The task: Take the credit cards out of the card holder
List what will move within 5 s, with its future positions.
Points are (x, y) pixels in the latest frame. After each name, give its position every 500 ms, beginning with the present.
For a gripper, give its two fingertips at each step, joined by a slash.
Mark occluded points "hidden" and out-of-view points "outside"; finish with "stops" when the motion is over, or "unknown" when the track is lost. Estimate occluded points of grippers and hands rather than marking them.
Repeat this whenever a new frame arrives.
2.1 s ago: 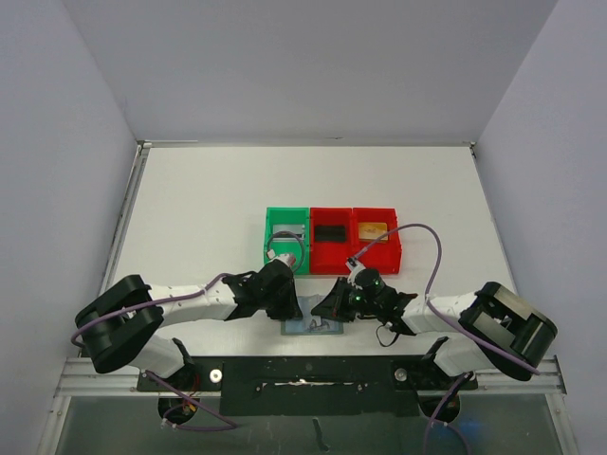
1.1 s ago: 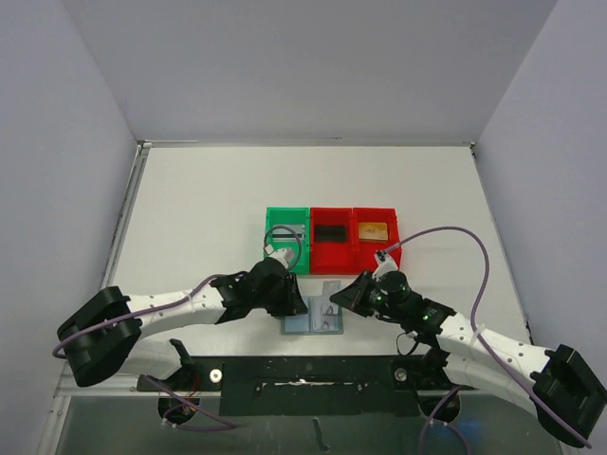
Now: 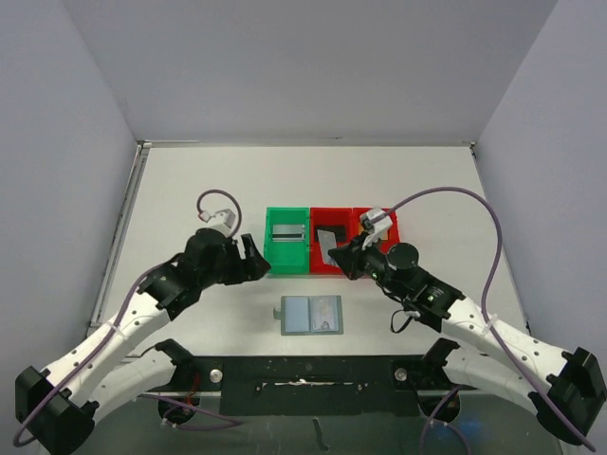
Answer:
silver credit card: (327, 247) (302, 237) (288, 231) hidden hidden hidden hidden hidden (289, 232) stops
robot's left gripper: (248, 269)/(269, 266) (204, 256)/(229, 248) (192, 254)/(219, 245) stops
robot's right gripper: (331, 250)/(331, 250) (303, 223)/(303, 223) (293, 226)/(293, 226) (292, 225)/(292, 225) (292, 228)/(292, 228) (291, 231)/(291, 226) (291, 235)/(291, 226) (291, 237)/(292, 225) (284, 233)/(287, 225) (284, 226)/(285, 225) (287, 237)/(288, 237)

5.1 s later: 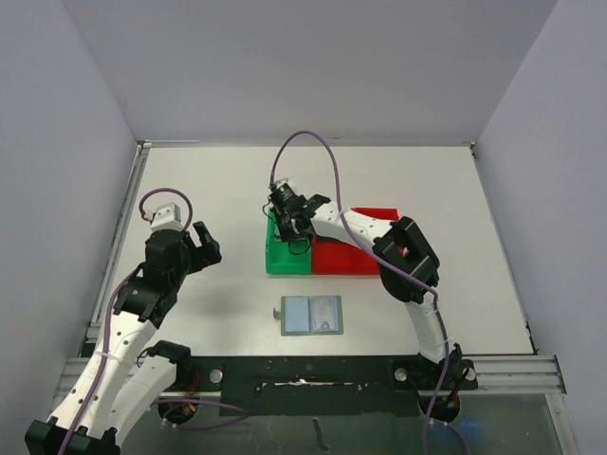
robot's left gripper: (189, 252)/(216, 244) (188, 252)/(216, 243) (188, 252)/(216, 243) (188, 252)/(216, 243) (189, 252)/(216, 243) (190, 251)/(218, 243) (205, 253)/(231, 248) (259, 263)/(274, 259) (288, 291)/(303, 289) (295, 305)/(308, 304) (302, 306)/(314, 305)
robot's right gripper: (285, 238)/(286, 237) (282, 240)/(283, 240) (283, 238)/(285, 237) (281, 232)/(283, 231) (277, 232)/(281, 231) (291, 219)/(318, 215) (336, 244)/(366, 252) (331, 285)/(355, 294) (323, 290)/(346, 299) (331, 307)/(337, 309) (333, 310)/(336, 311)

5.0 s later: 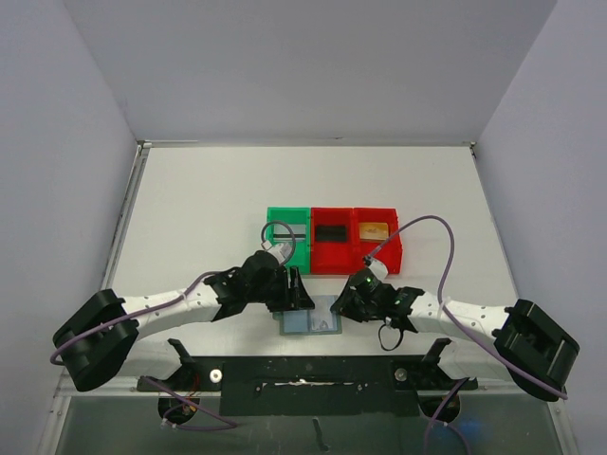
silver credit card: (322, 315) (322, 315) (322, 315) (319, 315) (317, 315) (313, 315) stops
robot's left gripper: (302, 307)/(314, 305) (305, 306)/(316, 304) (306, 306)/(315, 305) (307, 311)/(311, 310) (308, 311)/(308, 311) (302, 312)/(302, 312) (301, 311)/(301, 311) (299, 311)/(303, 310) (297, 313)/(303, 310) stops
robot's right gripper: (333, 310)/(336, 311) (331, 304)/(336, 306) (327, 310)/(331, 311) (327, 310)/(330, 311) (326, 309)/(329, 311) (326, 309)/(329, 310) (319, 303)/(324, 304) (317, 310)/(320, 311) stops

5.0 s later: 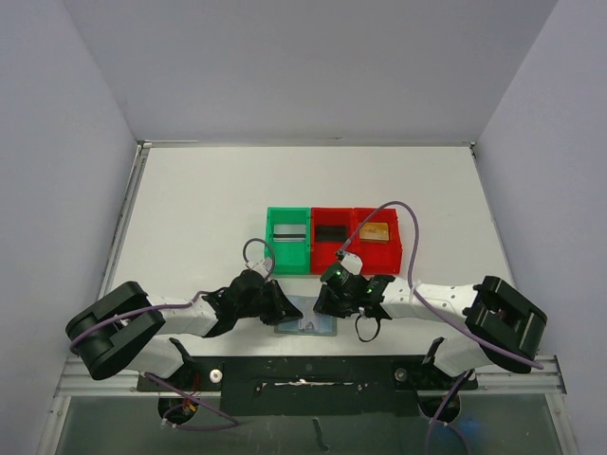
silver credit card: (309, 315) (310, 315) (310, 314) (309, 314) (306, 313) (302, 312) (291, 303) (286, 285) (294, 281) stops
robot's left gripper: (302, 315)/(302, 315) (301, 316)/(303, 315) (303, 316)/(304, 316) (302, 313)/(302, 313) (300, 314)/(300, 314) (303, 313)/(303, 313) (292, 307)/(292, 307) (286, 285)/(286, 285) (293, 282)/(293, 282) stops
robot's right gripper: (316, 309)/(320, 310) (316, 311)/(321, 313) (316, 312)/(320, 313) (323, 307)/(328, 308) (310, 306)/(315, 307) (310, 310)/(313, 311) (313, 295)/(330, 299) (318, 279)/(334, 280) (310, 277)/(319, 277) (303, 282)/(306, 281) (302, 283)/(302, 283)

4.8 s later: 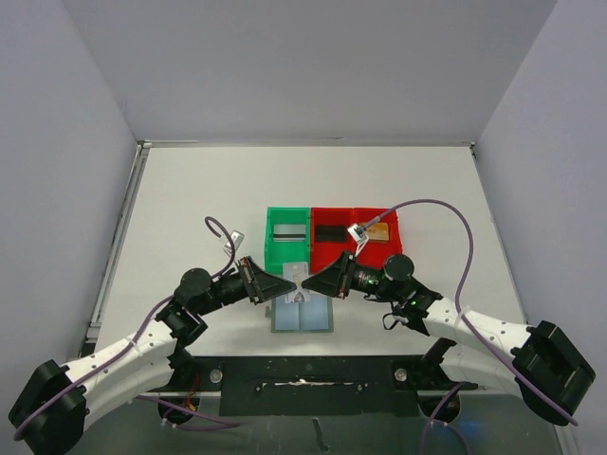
silver credit card: (296, 282) (297, 282) (299, 282) (301, 282) (305, 278) (314, 266) (313, 251) (298, 238) (288, 229) hidden hidden
robot's left gripper: (295, 284)/(295, 284) (293, 285)/(293, 285) (295, 286)/(295, 286) (296, 286)/(296, 286) (283, 279)/(291, 280) (242, 264)/(264, 262) (196, 254)/(220, 247) (189, 251)/(214, 244) (187, 250)/(212, 243) (185, 250)/(210, 243) (182, 249)/(207, 242)
robot's right gripper: (302, 283)/(303, 282) (304, 281)/(304, 281) (305, 279)/(307, 278) (302, 281)/(302, 281) (306, 278)/(306, 278) (320, 264)/(320, 264) (314, 252)/(314, 252) (296, 233)/(296, 233) (288, 226)/(288, 226) (287, 229)/(287, 229) (291, 222)/(291, 222)

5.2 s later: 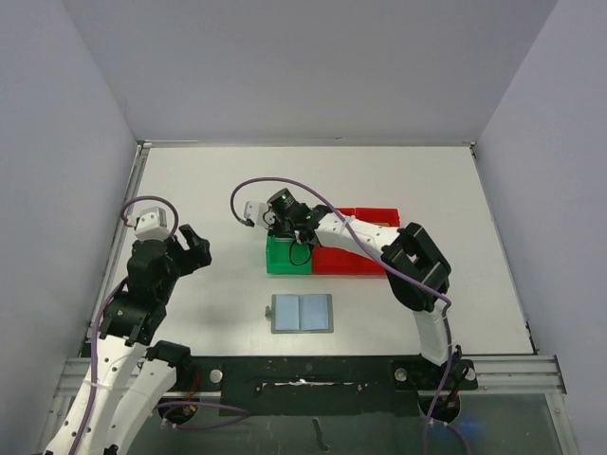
robot's right gripper: (292, 222)/(292, 222) (292, 224)/(292, 223) (295, 227)/(295, 223) (295, 231)/(296, 223) (296, 234)/(299, 222) (294, 235)/(299, 219) (285, 229)/(295, 216) (280, 223)/(286, 221) (283, 238)/(288, 237) (284, 238)/(289, 237) (280, 234)/(288, 232)

